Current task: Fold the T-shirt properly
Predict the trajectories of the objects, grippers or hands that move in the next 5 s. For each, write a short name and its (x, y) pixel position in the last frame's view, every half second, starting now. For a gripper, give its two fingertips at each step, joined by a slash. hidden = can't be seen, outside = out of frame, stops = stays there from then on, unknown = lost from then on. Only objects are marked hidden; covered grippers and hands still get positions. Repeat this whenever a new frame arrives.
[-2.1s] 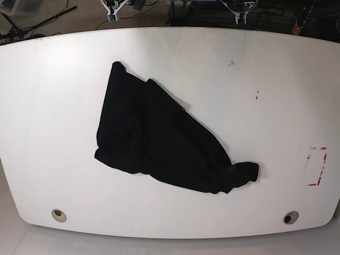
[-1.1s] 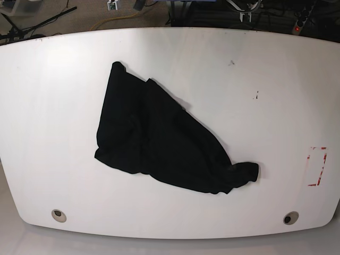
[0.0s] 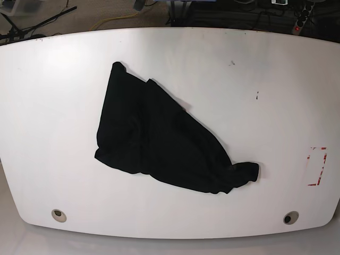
robot's left gripper: (281, 7)/(258, 4) (288, 42)/(263, 40) (295, 73)/(264, 70) (296, 76)/(265, 73) (296, 74)/(265, 71) (294, 70)/(264, 67) (293, 69)/(263, 66) (294, 74)/(264, 72) stops
robot's right gripper: outside (115, 34)/(106, 36) (120, 73)/(104, 77) (163, 100)/(149, 111) (189, 99)/(179, 113) (204, 130)/(194, 143) (207, 130)/(198, 143) (186, 108)/(178, 122) (180, 110)/(172, 124) (169, 119)/(161, 129) (169, 116)/(162, 126)

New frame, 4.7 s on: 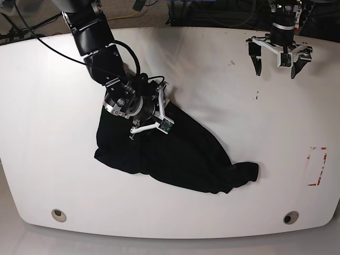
black T-shirt: (161, 138) (161, 138) (161, 143) (158, 153) (146, 167) (134, 181) (148, 182) (159, 183) (156, 179) (155, 180) (154, 181)
robot's left gripper: (292, 76)/(262, 73) (292, 75)/(261, 73) (268, 81)/(237, 76) (241, 109)/(210, 101) (224, 112)/(194, 103) (216, 113)/(187, 103) (193, 115)/(165, 102) (177, 128)/(151, 118) (156, 126)/(138, 116) (158, 134)/(143, 126) (150, 137)/(147, 136)
robot's right gripper: (170, 117)/(162, 127) (166, 121)/(166, 122) (165, 154)/(164, 154) (152, 222)/(151, 222) outside outside outside outside outside outside outside

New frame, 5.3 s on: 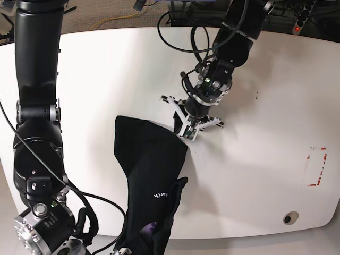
black T-shirt: (151, 180) (150, 180) (150, 180) (151, 182) (154, 185) (156, 187) (158, 189) (164, 152) (169, 121) (168, 114) (168, 114)
robot's left gripper: (177, 137)/(173, 136) (217, 143)/(190, 133) (193, 155)/(165, 144) (177, 148)/(176, 147) (207, 166)/(206, 166) (264, 202)/(262, 201) (256, 159)/(254, 158) (251, 104)/(249, 103) (256, 88)/(254, 87) (266, 97)/(244, 82) (267, 112)/(243, 99)
robot's right gripper: outside outside outside outside outside outside (62, 228)/(61, 228) (62, 145)/(61, 145) (64, 98)/(64, 98) (77, 88)/(57, 89) (90, 124)/(69, 127)

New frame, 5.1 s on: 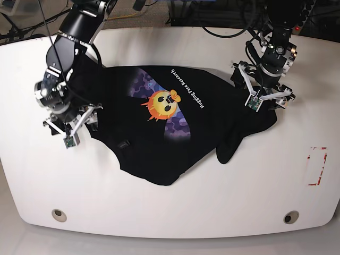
black T-shirt: (168, 114) (168, 114) (168, 114) (168, 114) (168, 114) (171, 113) (171, 107) (167, 98) stops
robot's left gripper: (267, 113)/(242, 100) (254, 92)/(234, 74) (257, 106)/(236, 88) (259, 110)/(237, 92) (259, 107)/(237, 89) (270, 108)/(248, 91) (273, 108)/(252, 91) (272, 106)/(250, 89) (272, 107)/(250, 90) (276, 119)/(254, 102) (286, 147)/(262, 135)
robot's right gripper: (93, 131)/(72, 135) (117, 164)/(100, 167) (133, 172)/(117, 175) (136, 161)/(119, 165) (130, 160)/(118, 162) (139, 156)/(136, 157) (118, 125)/(116, 126) (113, 124)/(92, 129) (107, 134)/(88, 134) (117, 127)/(99, 129) (122, 125)/(119, 126)

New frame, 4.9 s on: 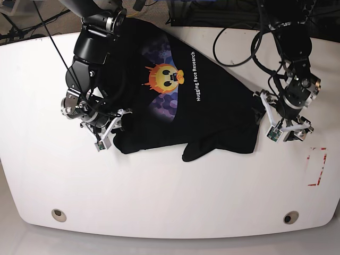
black T-shirt: (166, 96) (166, 96) (166, 96) (166, 94) (171, 116) (181, 175) (180, 199) (173, 163) (179, 126) (182, 112) (182, 108)
robot's left gripper: (282, 141)/(259, 127) (278, 156)/(254, 151) (263, 148)/(241, 146) (250, 148)/(249, 148) (269, 157)/(268, 157) (301, 188)/(300, 188) (334, 216)/(333, 216) (318, 168)/(317, 168) (306, 112)/(305, 111) (308, 82)/(292, 76) (320, 80)/(303, 74)
robot's right gripper: (125, 125)/(116, 127) (121, 125)/(120, 125) (121, 125)/(120, 125) (116, 122)/(115, 122) (99, 145)/(98, 145) (66, 203)/(65, 204) (40, 243)/(39, 243) (59, 166)/(58, 166) (71, 108)/(70, 108) (88, 76)/(76, 79) (74, 63)/(62, 65)

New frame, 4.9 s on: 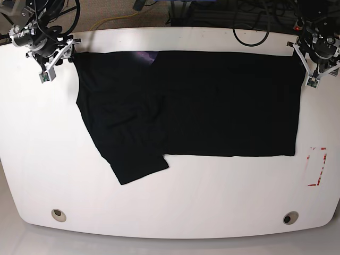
black T-shirt: (182, 108) (182, 108) (183, 104) (184, 95) (185, 92) stops
robot's left gripper: (320, 75)/(302, 68) (314, 88)/(297, 82) (308, 79)/(292, 74) (306, 70)/(295, 66) (311, 59)/(298, 54) (323, 89)/(304, 82) (312, 130)/(292, 123) (310, 141)/(291, 137) (311, 136)/(293, 133) (312, 134)/(292, 134) (303, 136)/(284, 136)
robot's right gripper: (73, 61)/(61, 63) (80, 70)/(68, 72) (87, 63)/(70, 64) (84, 54)/(79, 54) (84, 52)/(65, 55) (81, 92)/(62, 94) (91, 134)/(74, 135) (111, 146)/(96, 147) (132, 144)/(122, 145) (132, 143)/(130, 143) (133, 142)/(130, 143)

